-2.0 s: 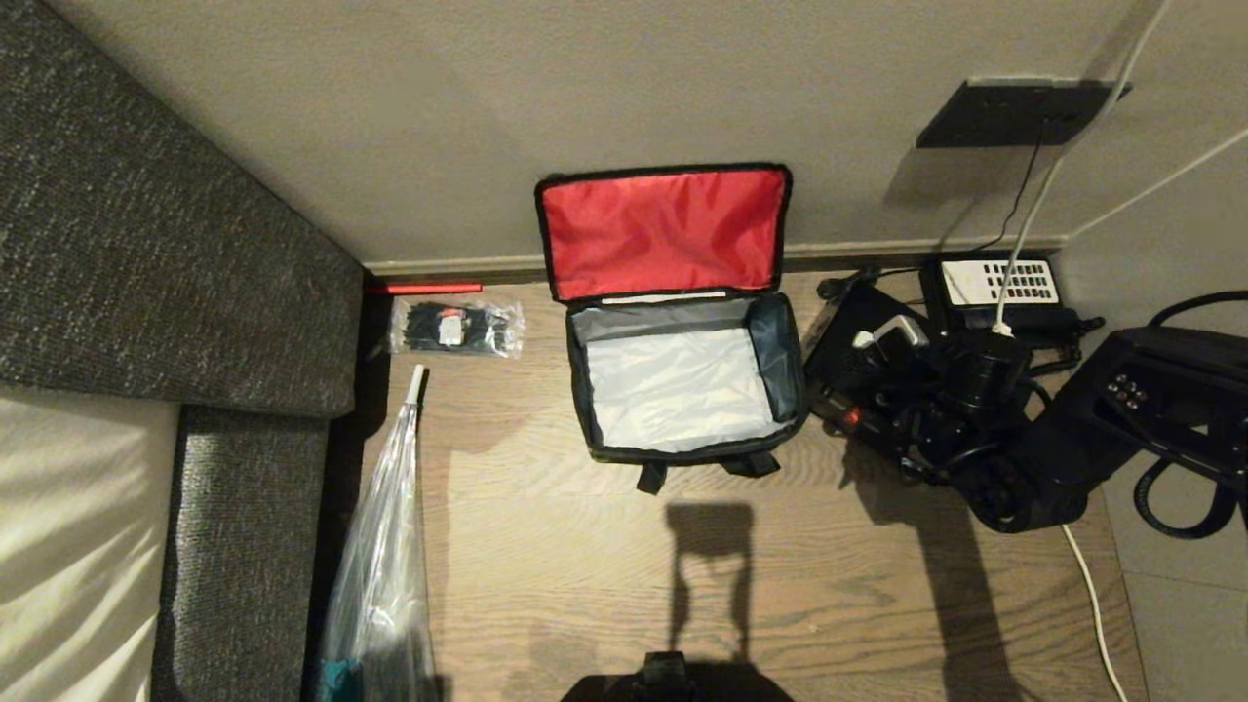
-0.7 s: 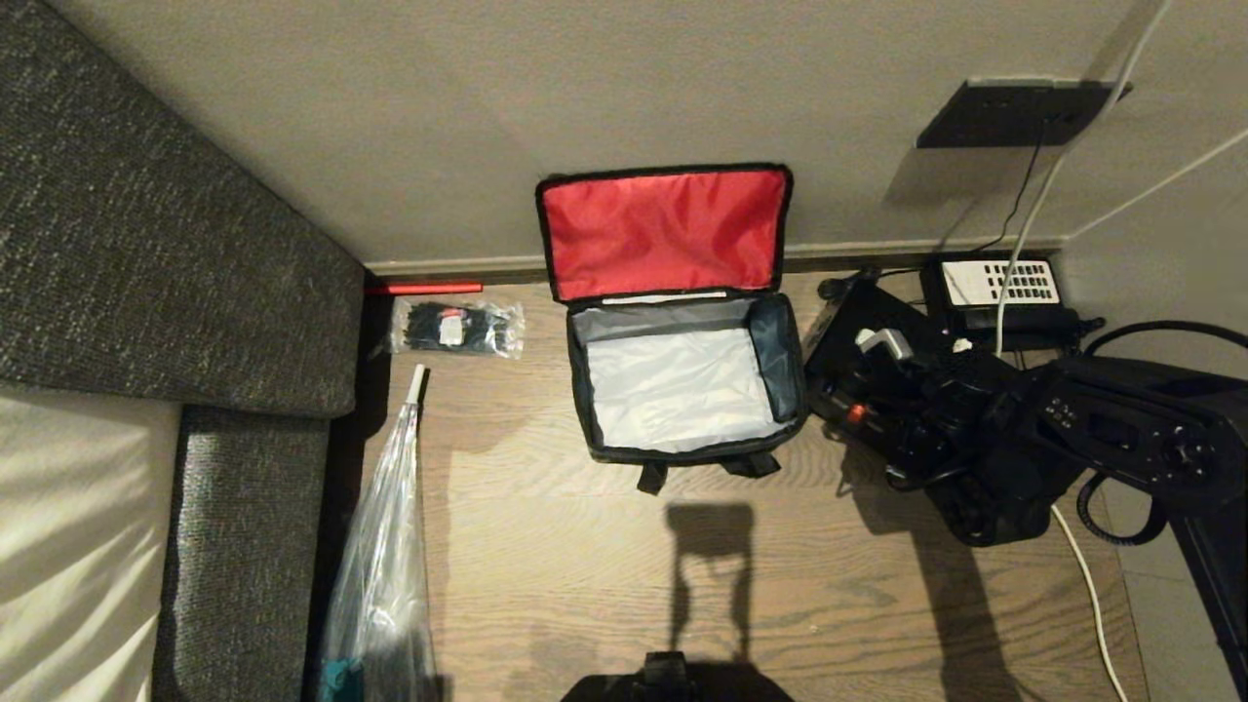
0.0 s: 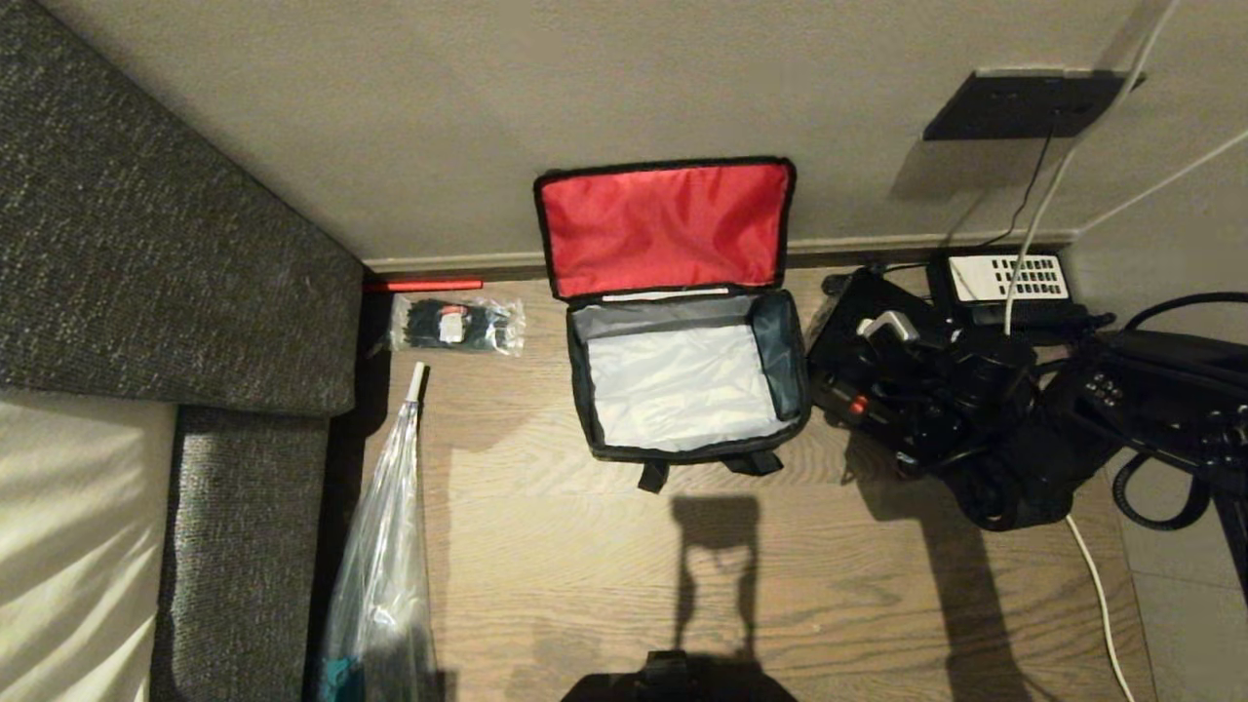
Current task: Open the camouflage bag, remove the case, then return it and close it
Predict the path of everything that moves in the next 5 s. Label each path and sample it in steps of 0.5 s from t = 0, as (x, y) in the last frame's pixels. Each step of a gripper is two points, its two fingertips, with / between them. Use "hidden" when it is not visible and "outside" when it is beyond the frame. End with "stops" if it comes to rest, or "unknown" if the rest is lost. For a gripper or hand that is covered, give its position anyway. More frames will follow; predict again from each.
black case with handle: (889, 365) (903, 331) (917, 296) (889, 295) (850, 279) (788, 310) (728, 333) (669, 354) (667, 362) (676, 360) (681, 351)
robot's right gripper: (970, 312)/(977, 307) (1045, 242)/(1055, 236) (1022, 190)/(1032, 181) (982, 174)/(992, 163) (935, 177)/(944, 165) (850, 203)/(858, 190) (759, 236)/(765, 224) (685, 262)/(690, 251) (677, 279)/(682, 269) (691, 280)/(696, 271) (702, 269)/(707, 259)

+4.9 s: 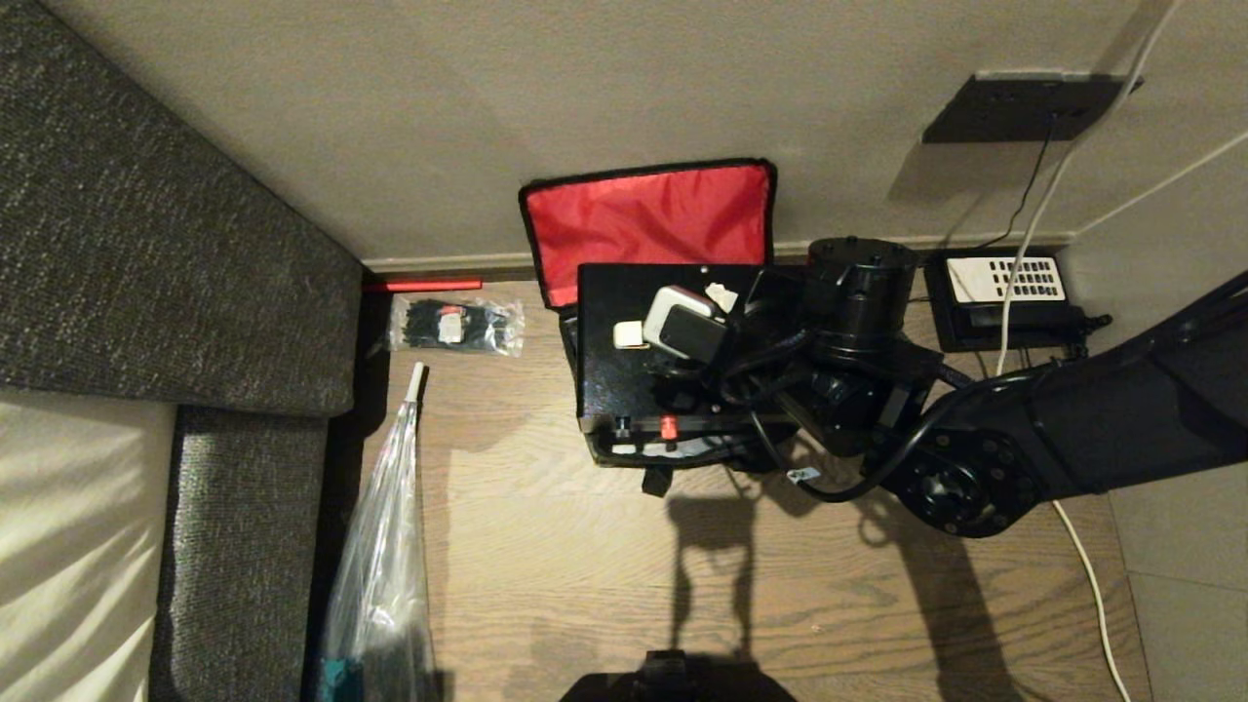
black case with handle: (681, 351) (681, 351) (689, 351) (698, 351) (706, 351) (704, 357) (702, 365) (697, 365) (700, 355) (718, 346) (717, 355)
robot's right gripper: (699, 270)/(704, 260) (695, 266)/(700, 256) (703, 271)/(707, 261) (715, 269)/(719, 258) (721, 274)/(726, 264) (722, 283)/(726, 273) (713, 287)/(717, 277) (696, 289)/(699, 278) (698, 279)/(701, 268) (720, 265)/(723, 254) (728, 274)/(731, 263)

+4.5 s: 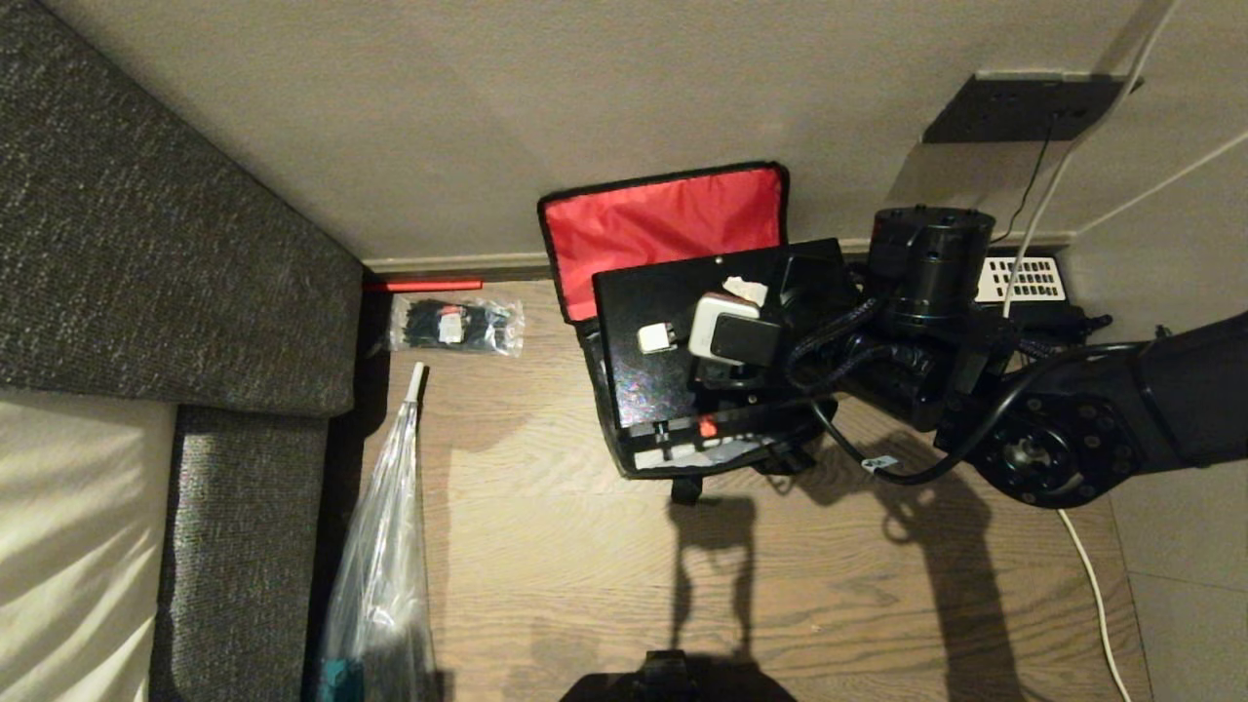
black case with handle: (720, 345) (717, 356) (714, 367) (710, 379) (702, 390) (692, 400) (691, 412) stops
camouflage bag with red lining: (690, 330) (691, 330) (692, 331) (692, 334) (689, 341) (684, 348) (684, 363) (686, 377) (688, 395) (690, 406) (690, 406)
robot's right gripper: (720, 265)/(723, 254) (729, 275)/(732, 264) (728, 284)/(730, 274) (717, 308)/(719, 298) (707, 321)/(709, 312) (688, 332)/(690, 323) (679, 359)/(681, 351) (678, 379)/(683, 362) (684, 409)/(699, 353) (739, 409)/(757, 352) (1006, 425)/(1008, 423)

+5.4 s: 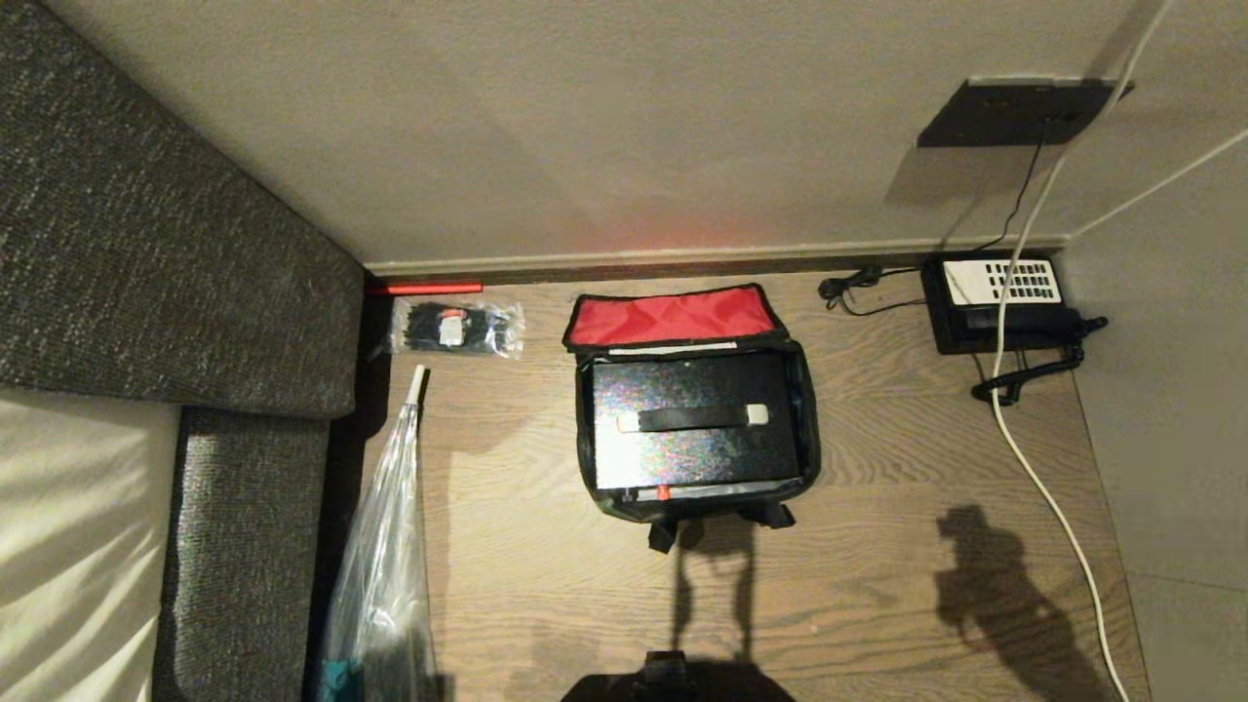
black case with handle: (692, 421) (692, 421) (692, 421) (692, 421) (692, 421) (695, 455) (696, 482) (699, 473) (705, 462) (711, 451) (713, 449)
camouflage bag with red lining: (690, 406) (690, 406) (690, 406) (690, 406) (690, 406) (693, 438) (695, 460) (698, 447) (703, 427) (707, 408) (709, 402)

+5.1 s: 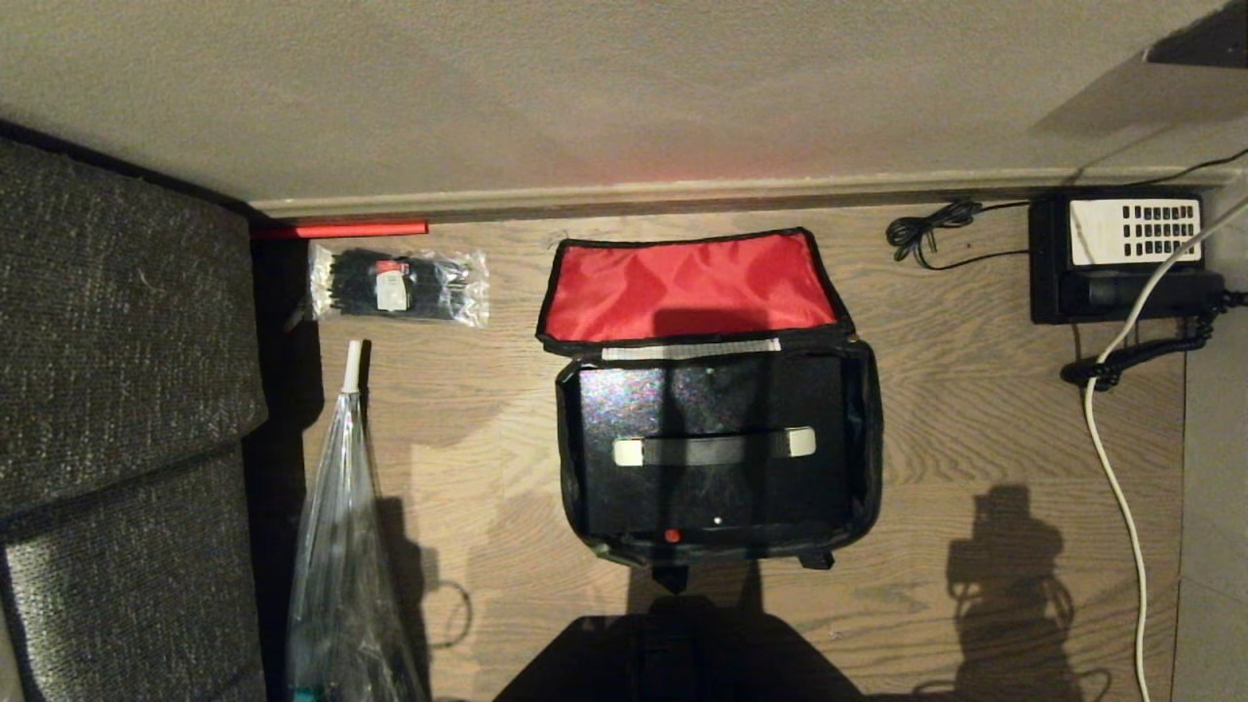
robot's right gripper: outside outside outside (995, 434)/(1000, 438) (901, 318)/(923, 357) (892, 218)/(886, 290) (846, 234)/(846, 304) (818, 247)/(824, 315) (808, 236)/(808, 291) (809, 258)/(809, 263) (826, 257)/(825, 262)

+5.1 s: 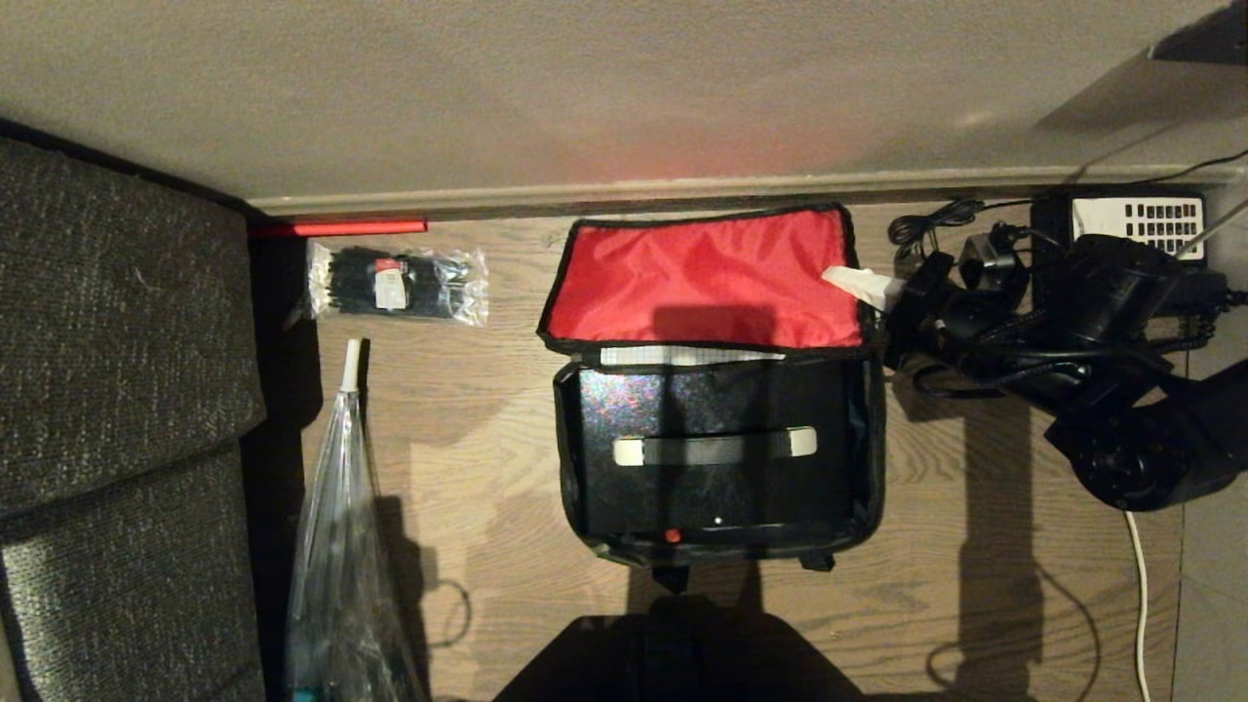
camouflage bag with red lining: (714, 390) (717, 381) (719, 377) (720, 381) (721, 390) (722, 404) (725, 412) (731, 430) (731, 443) (725, 470) (720, 466)
robot's right gripper: (830, 258)/(830, 263) (860, 268)/(860, 273) (856, 335)/(856, 337) (855, 363)/(855, 362) (857, 377)/(858, 373) (861, 390)/(862, 385) (867, 385)/(870, 375) (869, 424)/(880, 362) (931, 443)/(914, 379) (984, 466)/(934, 449) (985, 483)/(993, 505)

